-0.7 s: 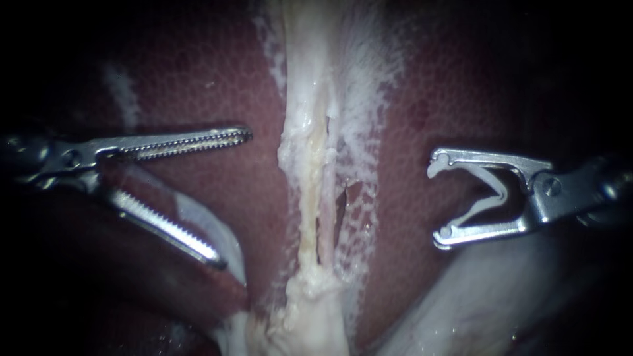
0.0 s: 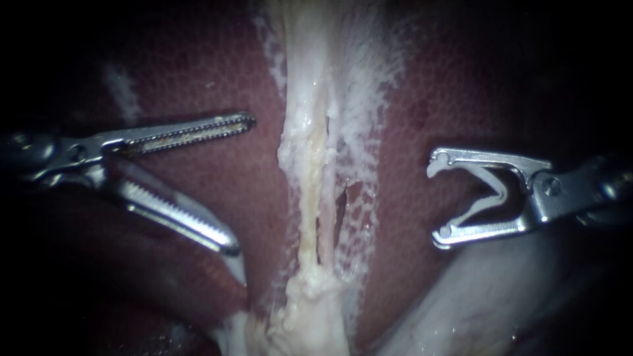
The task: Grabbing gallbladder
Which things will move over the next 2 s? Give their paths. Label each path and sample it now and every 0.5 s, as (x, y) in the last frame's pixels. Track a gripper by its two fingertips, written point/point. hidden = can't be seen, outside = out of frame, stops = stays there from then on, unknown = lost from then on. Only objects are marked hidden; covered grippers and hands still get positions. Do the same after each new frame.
pale gallbladder neck: (309, 89) (309, 89) (313, 88) (317, 87) (321, 87)
left gripper: (254, 120)/(237, 252) (278, 127)/(268, 248) (295, 128)/(296, 224) (307, 134)/(314, 192) (313, 144)/(316, 155)

